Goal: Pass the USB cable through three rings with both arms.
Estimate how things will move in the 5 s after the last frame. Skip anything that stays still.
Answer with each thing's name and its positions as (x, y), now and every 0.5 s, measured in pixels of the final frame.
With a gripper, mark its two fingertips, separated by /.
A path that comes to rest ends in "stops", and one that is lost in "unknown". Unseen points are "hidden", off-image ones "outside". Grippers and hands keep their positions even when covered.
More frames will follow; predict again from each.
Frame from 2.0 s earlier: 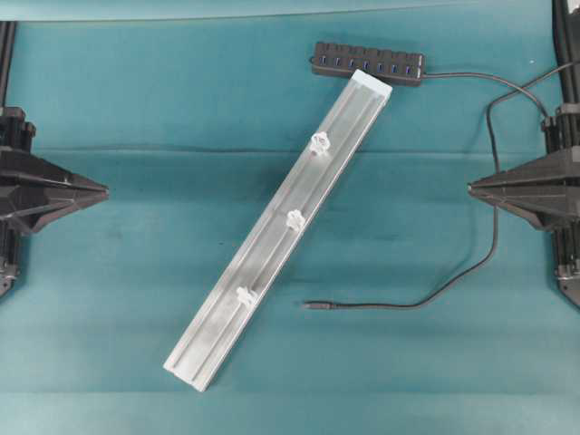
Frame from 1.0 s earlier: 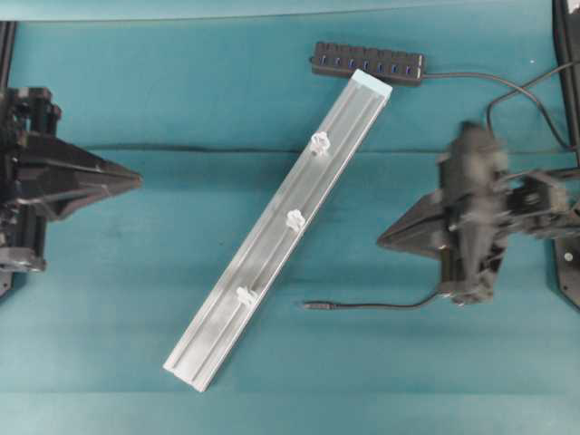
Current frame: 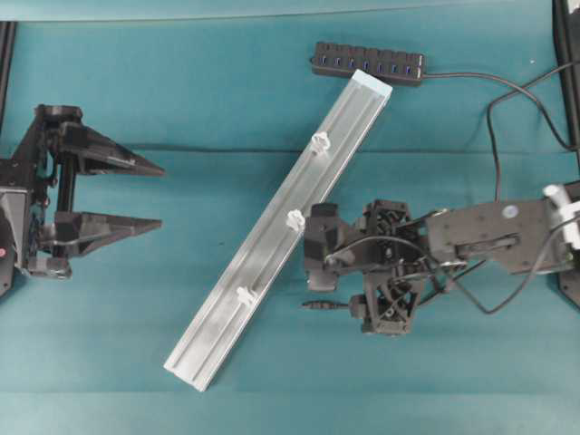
black USB cable: (495, 188) (495, 188) (495, 188) (495, 188) (495, 188) (501, 166) (489, 132) (473, 88) (478, 71) (463, 59) (445, 50)
robot's left gripper: (161, 167)/(156, 226) (158, 173)/(154, 229) (157, 172)/(153, 229) (157, 172)/(153, 229) (157, 172)/(153, 229) (157, 173)/(153, 228) (156, 173)/(152, 228) (155, 173)/(151, 227) (155, 175)/(150, 227) (151, 183)/(144, 236) (151, 175)/(145, 228)
robot's right gripper: (351, 311)/(352, 259) (344, 331)/(343, 281) (343, 329)/(342, 283) (347, 325)/(346, 295) (347, 322)/(347, 314) (343, 305)/(343, 297) (371, 215)/(372, 206) (395, 125)/(394, 117) (388, 101)/(385, 94) (381, 100)/(377, 93) (363, 113)/(359, 107)

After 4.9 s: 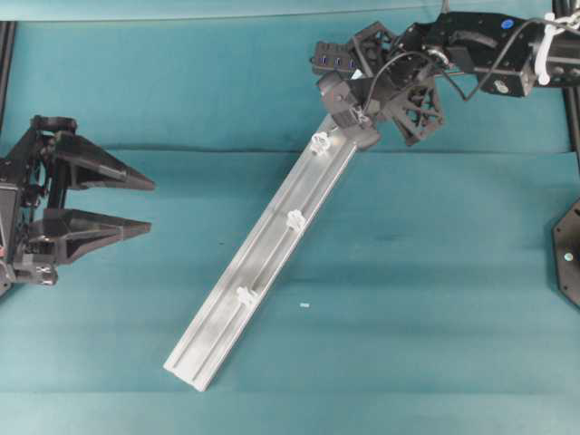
black USB cable: (449, 50) (431, 50) (418, 50) (411, 53) (411, 53) (412, 53) (413, 53) (414, 53) (414, 53) (410, 53) (408, 53)
robot's left gripper: (151, 176)/(145, 229) (157, 174)/(153, 226) (161, 172)/(158, 224) (175, 161)/(176, 211) (220, 129)/(231, 171) (276, 141)/(289, 179) (301, 139)/(317, 175) (303, 139)/(319, 174) (313, 139)/(327, 169) (318, 153)/(320, 158) (317, 153)/(320, 158)
robot's right gripper: (366, 111)/(362, 105) (350, 126)/(346, 120) (340, 132)/(335, 126) (334, 144)/(330, 138) (334, 142)/(330, 135) (334, 141)/(329, 135) (334, 144)/(330, 138) stops

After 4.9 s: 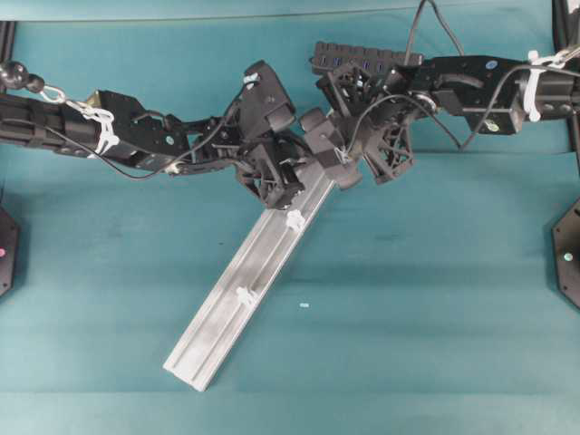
black USB cable: (410, 53) (402, 56) (399, 56) (413, 59) (419, 61) (421, 62) (421, 62) (420, 65) (416, 71) (412, 75) (410, 77)
robot's left gripper: (317, 153)/(320, 158) (310, 156)/(313, 161) (300, 153)/(304, 157) (297, 157)/(301, 161) (298, 160)/(302, 164) (297, 161)/(302, 164) (282, 157)/(309, 180) (245, 176)/(271, 208) (214, 181)/(238, 220) (205, 185)/(226, 226) (190, 190)/(207, 233)
robot's right gripper: (332, 146)/(328, 139) (342, 168)/(322, 119) (342, 162)/(324, 114) (329, 163)/(311, 115) (319, 166)/(305, 132) (311, 155)/(308, 147) (315, 159)/(312, 152) (326, 166)/(321, 160) (328, 179)/(323, 172) (326, 186)/(321, 180) (319, 194)/(314, 188)

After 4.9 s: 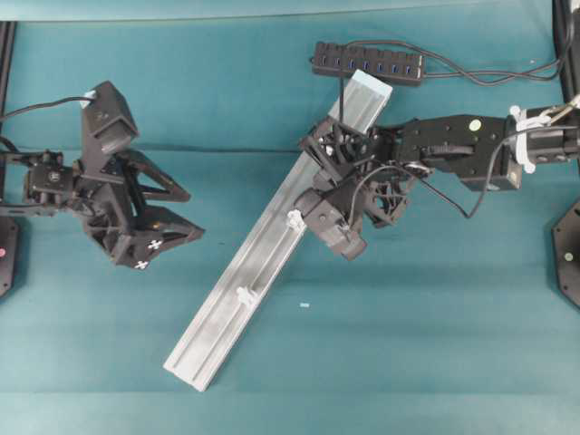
robot's left gripper: (191, 189)/(209, 232) (186, 191)/(202, 234) (184, 191)/(201, 234) (185, 191)/(201, 234) (187, 190)/(203, 233) (225, 196)/(240, 237) (268, 194)/(288, 232) (275, 199)/(295, 237) (283, 204)/(299, 234) (294, 216)/(299, 224) (295, 218)/(299, 225)
robot's right gripper: (320, 193)/(315, 187) (318, 193)/(312, 186) (320, 194)/(314, 188) (314, 202)/(309, 196) (306, 218)/(300, 212) (304, 214)/(299, 207) (304, 213)/(299, 206) (303, 211)/(298, 204) (303, 210)/(298, 203) (304, 210)/(299, 204) (307, 213)/(301, 205)

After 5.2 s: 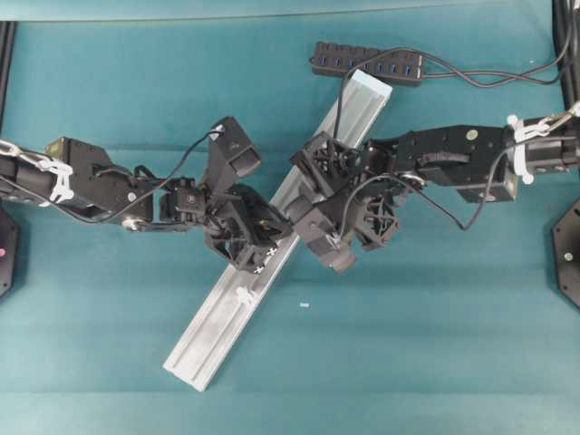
black USB cable: (402, 85) (399, 87) (388, 92) (388, 92) (388, 92) (387, 92) (384, 96) (380, 102) (376, 108) (371, 114) (369, 117)
robot's left gripper: (292, 222)/(296, 228) (284, 226)/(287, 231) (263, 237)/(267, 240) (265, 235)/(269, 239) (265, 236)/(269, 240) (263, 239)/(270, 249) (223, 248)/(241, 283) (175, 255)/(188, 295) (155, 253)/(165, 293) (147, 253)/(156, 293) (143, 250)/(149, 290)
robot's right gripper: (321, 226)/(295, 193) (319, 225)/(290, 181) (314, 237)/(287, 192) (290, 246)/(264, 202) (273, 238)/(269, 232) (275, 241)/(271, 235) (284, 240)/(279, 234) (280, 251)/(274, 246) (271, 264)/(265, 260) (262, 283)/(256, 279) (250, 293)/(244, 289)

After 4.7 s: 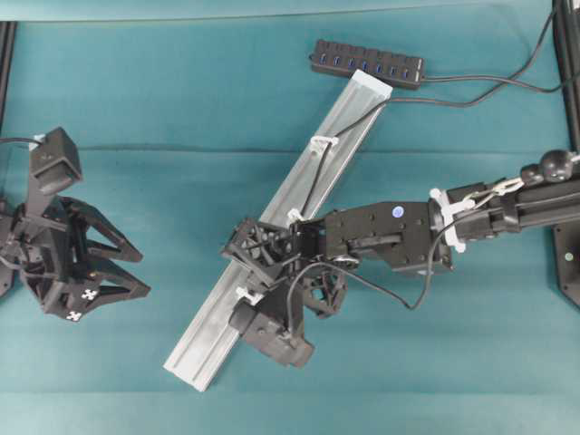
black USB cable: (370, 116) (368, 117) (368, 118) (367, 118) (366, 118) (366, 118) (366, 118) (365, 120) (362, 124) (355, 128) (351, 133)
robot's left gripper: (143, 252)/(151, 291) (149, 249)/(153, 289) (179, 258)/(181, 295) (210, 274)/(222, 305) (228, 285)/(243, 314) (236, 291)/(247, 312) (243, 302)/(245, 307) (240, 301)/(243, 306) (227, 312)/(229, 317) (223, 322)/(225, 327) (202, 326)/(204, 330)
robot's right gripper: (257, 289)/(251, 285) (250, 293)/(244, 288) (249, 290)/(244, 286) (249, 286)/(243, 281) (247, 288)/(242, 283) (248, 288)/(242, 283) (250, 289)/(244, 284) (250, 291)/(243, 285) (267, 301)/(233, 257) (270, 274)/(247, 222) (278, 254)/(263, 197)

